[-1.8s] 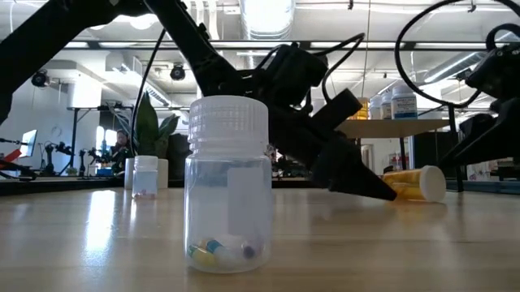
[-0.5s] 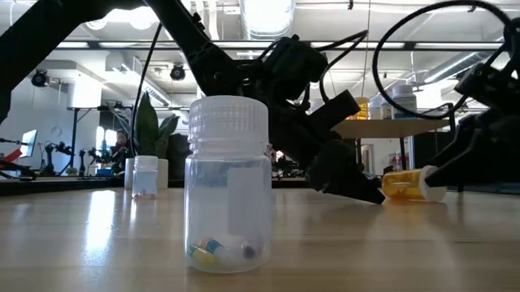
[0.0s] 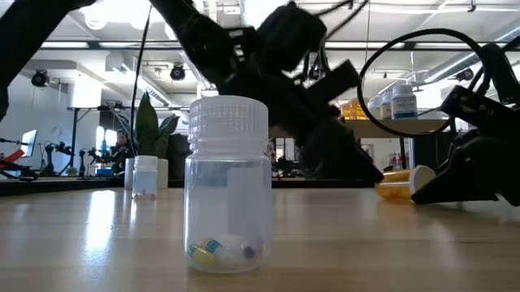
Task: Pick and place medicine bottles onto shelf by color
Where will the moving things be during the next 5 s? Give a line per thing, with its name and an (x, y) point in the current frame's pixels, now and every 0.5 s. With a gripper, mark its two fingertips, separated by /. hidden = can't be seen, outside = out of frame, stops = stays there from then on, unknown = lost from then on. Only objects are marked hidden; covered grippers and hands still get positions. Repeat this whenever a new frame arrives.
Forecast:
amber pill bottle with white cap: (407, 184) (405, 186) (420, 186) (416, 186) (412, 186) (418, 186) (423, 186) (425, 185) (424, 183) (373, 108) (368, 80)
robot's left gripper: (368, 163)/(377, 177) (376, 143)/(384, 168) (383, 168)/(382, 196) (389, 159)/(389, 182) (377, 160)/(383, 181) (320, 169)/(327, 188) (282, 181)/(294, 199) (284, 181)/(296, 198) (281, 163)/(294, 185) (292, 147)/(307, 168) (292, 144)/(307, 165)
robot's right gripper: (421, 204)/(423, 195) (448, 169)/(442, 171) (454, 145)/(447, 148) (489, 187)/(467, 178) (473, 198)/(442, 185) (458, 136)/(418, 130) (435, 133)/(390, 128) (457, 176)/(414, 168) (421, 193)/(399, 186) (352, 82)/(357, 85) (352, 70)/(361, 74)

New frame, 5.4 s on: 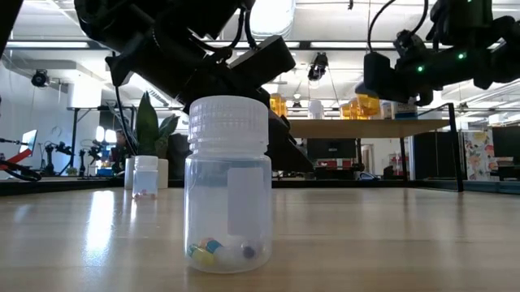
amber pill bottle with white cap: (366, 100) (357, 105) (354, 105) (352, 105) (352, 105) (352, 105) (352, 105) (352, 105) hidden hidden (352, 105)
small clear bottle with red pills: (145, 178) (145, 178) (145, 178) (145, 178) (145, 178) (181, 180) (268, 185) (321, 190) (328, 191) (318, 193) (337, 154)
robot's left gripper: (292, 143)/(307, 164) (293, 143)/(307, 163) (293, 142)/(308, 163) (228, 86)/(235, 89) (87, 166)/(102, 164) (128, 187)/(139, 188) (192, 175)/(194, 174) (186, 179)/(186, 179) (189, 185)/(190, 185) (194, 201)/(195, 201) (201, 194)/(202, 194)
robot's right gripper: (357, 90)/(366, 93) (346, 99)/(357, 100) (347, 97)/(364, 97) (341, 62)/(347, 66) (392, 85)/(381, 90) (379, 93)/(375, 94) (366, 117)/(362, 116) (378, 149)/(364, 140) (349, 164)/(333, 159) (332, 198)/(321, 191) (352, 168)/(347, 167)

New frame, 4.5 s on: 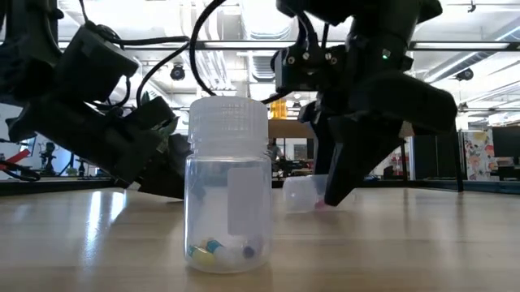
small clear bottle with red pills: (318, 193) (337, 154) (343, 101) (358, 104) (361, 127) (341, 153) (326, 173) (354, 175) (399, 176) (410, 177) (411, 177)
robot's left gripper: (194, 201)/(195, 201) (201, 194)/(202, 194) (309, 120)/(311, 120) (331, 67)/(338, 70) (340, 96)/(353, 106) (279, 110)/(289, 115) (242, 102)/(251, 98) (243, 103)/(252, 98) (241, 109)/(250, 107) (240, 113)/(248, 111) (237, 120)/(245, 119)
robot's right gripper: (332, 198)/(321, 191) (352, 168)/(347, 167) (340, 82)/(335, 89) (367, 117)/(361, 124) (370, 123)/(364, 129) (348, 154)/(346, 157) (317, 182)/(318, 184) (342, 189)/(341, 189) (373, 163)/(362, 164) (419, 122)/(403, 128) (423, 129)/(404, 133)

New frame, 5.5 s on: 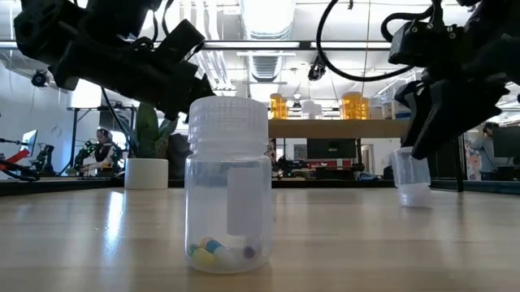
small clear bottle with red pills: (411, 177) (125, 189) (86, 189) (109, 187) (117, 187) (169, 152) (269, 79) (279, 73) (290, 66) (301, 59) (313, 86)
robot's left gripper: (237, 119)/(245, 120) (235, 118)/(235, 131) (57, 136)/(37, 132) (110, 165)/(98, 172) (117, 195)/(107, 199) (182, 163)/(179, 160) (277, 91)/(278, 85) (294, 84)/(296, 79) (296, 82)/(299, 76) (280, 129)/(287, 125) (227, 121)/(240, 114)
robot's right gripper: (415, 154)/(407, 154) (389, 133)/(388, 134) (362, 155)/(358, 154) (349, 168)/(344, 165) (367, 170)/(359, 172) (355, 143)/(349, 147) (304, 43)/(307, 55) (288, 55)/(295, 69) (287, 66)/(291, 74) (299, 49)/(303, 55) (309, 82)/(314, 83)

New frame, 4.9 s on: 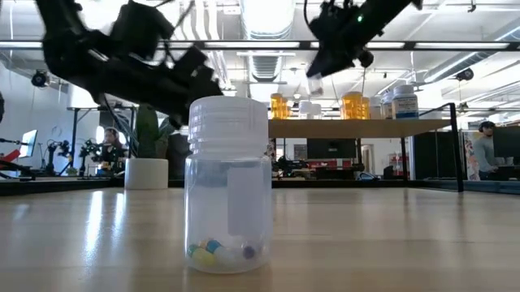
small clear bottle with red pills: (314, 81) (306, 106) (307, 107) (307, 107) (307, 107) (307, 107) hidden (307, 107) stops
clear bottle with multicolored pills: (228, 184) (228, 184) (228, 184) (228, 184) (228, 184) (229, 185) (230, 186) (272, 85) (317, 17) (318, 81) (313, 103)
robot's left gripper: (235, 127)/(248, 120) (213, 120)/(226, 112) (213, 121)/(225, 112) (214, 112)/(224, 103) (214, 101)/(225, 89) (209, 127)/(219, 109) (207, 151)/(217, 135) stops
robot's right gripper: (310, 74)/(316, 76) (303, 104)/(308, 105) (304, 106)/(313, 106) (310, 47)/(316, 51) (372, 15)/(340, 43) (389, 50)/(320, 99) (220, 123)/(213, 145) (225, 89)/(230, 100) (304, 5)/(308, 11) (304, 81)/(310, 84) (302, 101)/(310, 104)

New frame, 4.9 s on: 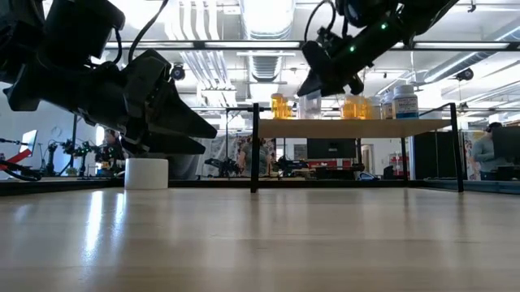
amber pill bottle with white cap: (354, 106) (344, 112) stops
robot's left gripper: (203, 150)/(214, 135) (204, 150)/(215, 135) (204, 150)/(215, 135) (203, 150)/(214, 136) (207, 140)/(218, 121) (211, 89)/(224, 73) (210, 56)/(217, 35) outside (205, 30)/(210, 21) (221, 32)/(224, 21) (222, 31)/(224, 20)
robot's right gripper: (300, 96)/(307, 98) (301, 101)/(310, 104) (299, 99)/(313, 103) (305, 71)/(318, 76) (335, 35)/(340, 43) (354, 76)/(355, 74) (333, 50)/(334, 54) (353, 16)/(353, 16) (341, 83)/(341, 84) (332, 98)/(330, 100) (334, 104)/(331, 108)

